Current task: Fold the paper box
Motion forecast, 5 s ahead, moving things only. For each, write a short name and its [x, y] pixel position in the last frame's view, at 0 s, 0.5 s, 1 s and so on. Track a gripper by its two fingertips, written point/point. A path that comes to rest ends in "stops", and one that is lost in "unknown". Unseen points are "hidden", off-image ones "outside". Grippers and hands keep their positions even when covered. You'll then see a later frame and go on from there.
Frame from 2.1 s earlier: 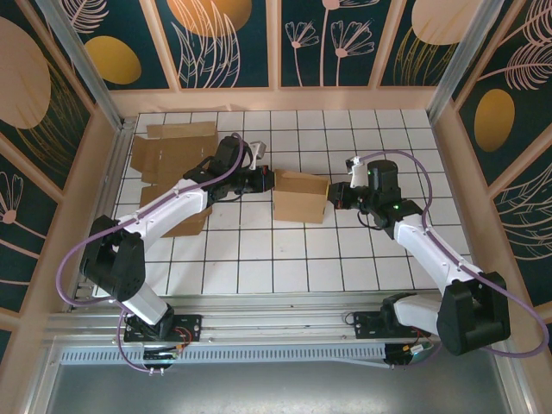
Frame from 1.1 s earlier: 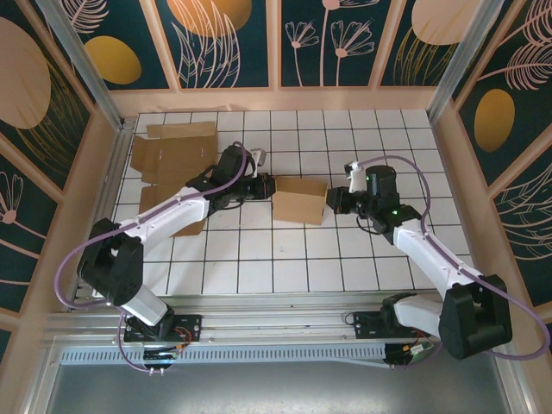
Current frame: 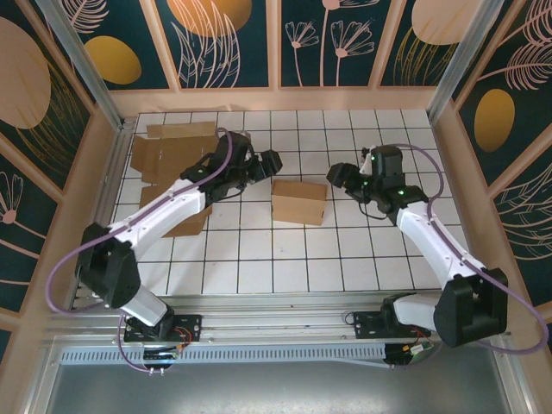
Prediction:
brown cardboard box: [299, 203] [296, 205] [299, 211] [299, 209] [300, 208] [300, 211] [300, 213] [302, 212] [312, 201] [352, 150] [351, 148]
robot's left gripper: [254, 172]/[277, 162] [269, 185]/[275, 181] [264, 194]/[282, 186] [264, 189]/[281, 183] [272, 194]/[276, 191] [271, 196]/[276, 195] [256, 236]/[268, 234] [254, 239]/[274, 232] [288, 206]/[298, 202] [327, 150]/[334, 145] [303, 131]/[321, 123]
robot's right gripper: [329, 174]/[342, 184] [332, 204]/[339, 209] [335, 179]/[348, 190] [321, 195]/[331, 209] [322, 205]/[326, 211] [325, 204]/[328, 207] [334, 224]/[344, 231] [325, 221]/[341, 229] [336, 204]/[342, 209] [369, 153]/[375, 160] [358, 128]/[369, 138]

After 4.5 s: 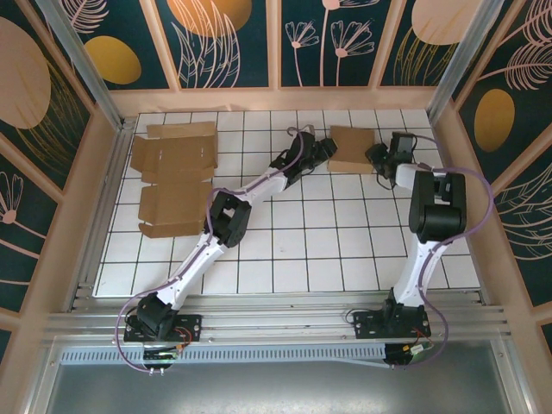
brown cardboard box blank: [176, 178] [176, 178] [176, 178] [208, 179] [240, 180] [264, 189] [275, 211] [280, 206] [285, 189] [287, 185] [288, 185]
robot's left gripper: [327, 150]/[334, 145] [304, 132]/[322, 124] [199, 143]/[226, 135] [159, 197]/[189, 185] [159, 194]/[191, 181] [183, 186]/[211, 176] [220, 190]/[237, 184] [237, 185]/[237, 185] [246, 150]/[246, 150] stops
robot's right gripper: [369, 153]/[374, 160] [359, 129]/[370, 139] [242, 144]/[258, 148] [218, 157]/[232, 157] [238, 161]/[239, 161] [314, 171]/[314, 171] [323, 184]/[323, 184] [314, 174]/[330, 175] [306, 164]/[323, 138] [308, 154]/[319, 127] [314, 142]/[315, 139]

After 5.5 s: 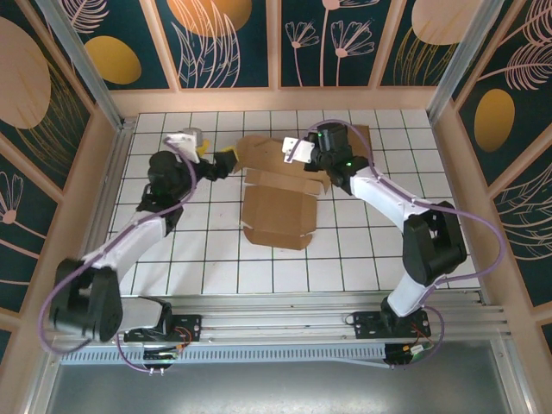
brown cardboard box blank: [281, 190] [284, 203] [284, 204] [285, 204] [285, 204] [285, 204] [285, 204] [284, 202] [283, 200] [283, 200] [280, 195]
robot's left gripper: [209, 142]/[233, 148] [227, 182]/[236, 173] [252, 160]/[262, 155] [261, 169]/[268, 165] [262, 168]/[268, 164] [262, 168]/[268, 164] [258, 169]/[268, 163] [246, 162]/[261, 156] [240, 189]/[250, 184] [249, 183]/[258, 181] [264, 180]/[269, 180]
robot's right gripper: [303, 145]/[304, 144] [294, 166]/[294, 165] [295, 166]/[295, 164] [295, 168]/[296, 163] [284, 184]/[292, 160] [288, 147]/[302, 135] [282, 158]/[291, 152] [282, 160]/[289, 155] stops

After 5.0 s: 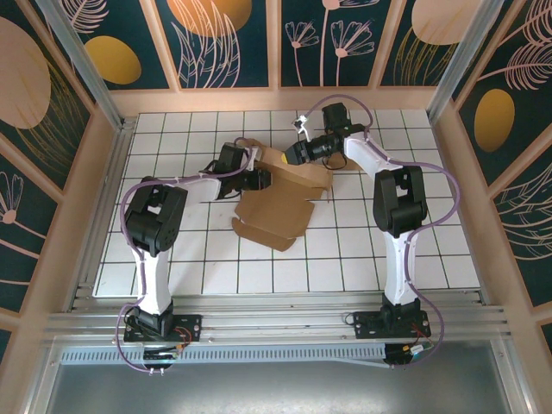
brown cardboard box blank: [279, 195] [279, 195] [279, 193] [281, 192] [284, 192] [285, 192] [285, 192] [283, 192] [277, 192] [264, 193] [272, 196]
robot's left gripper: [266, 179]/[270, 179] [253, 176]/[264, 177] [244, 173]/[257, 175] [251, 177]/[265, 179] [266, 178]/[270, 178] [263, 182]/[274, 185] [228, 139]/[247, 148] [252, 143]/[259, 147] [257, 154]/[257, 154] [266, 163]/[266, 163] [260, 176]/[272, 179]

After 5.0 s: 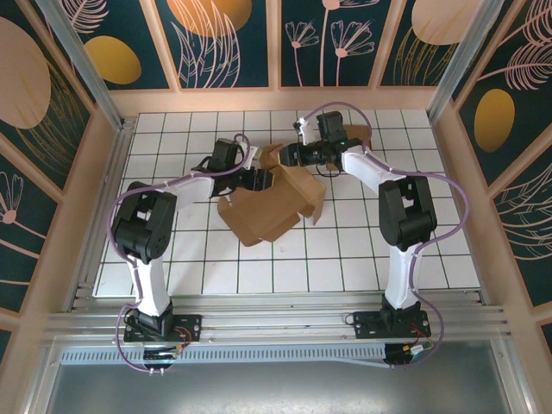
robot's left gripper: [260, 176]/[272, 179] [234, 150]/[248, 158] [250, 156]/[258, 169] [267, 159]/[272, 172] [275, 162]/[279, 172] [270, 158]/[278, 181] [247, 143]/[259, 168] [254, 145]/[262, 165] [267, 150]/[272, 165] [275, 154]/[277, 163] [280, 156]/[284, 166]

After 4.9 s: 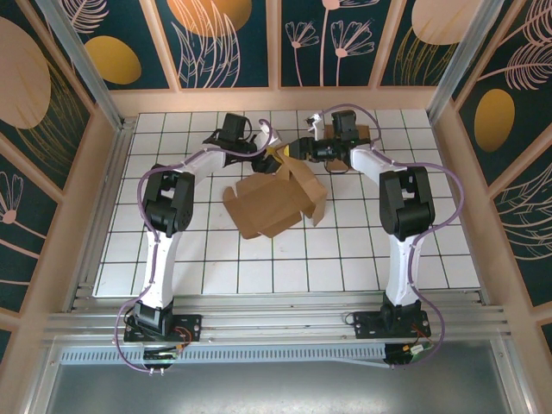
robot's left gripper: [278, 152]/[283, 164] [284, 158]/[287, 163] [280, 159]/[280, 160] [278, 157]/[279, 158] [277, 158]/[278, 159] [260, 157]/[273, 164] [260, 127]/[278, 129] [262, 141]/[279, 142] [271, 147]/[282, 148] [253, 159]/[269, 159] [243, 136]/[259, 132]
robot's right gripper: [284, 153]/[292, 154] [281, 153]/[289, 155] [281, 155]/[289, 157] [281, 155]/[290, 157] [281, 155]/[290, 157] [304, 127]/[317, 132] [301, 158]/[313, 170] [303, 167]/[315, 180] [302, 161]/[310, 171] [302, 157]/[310, 163] [301, 152]/[308, 155]

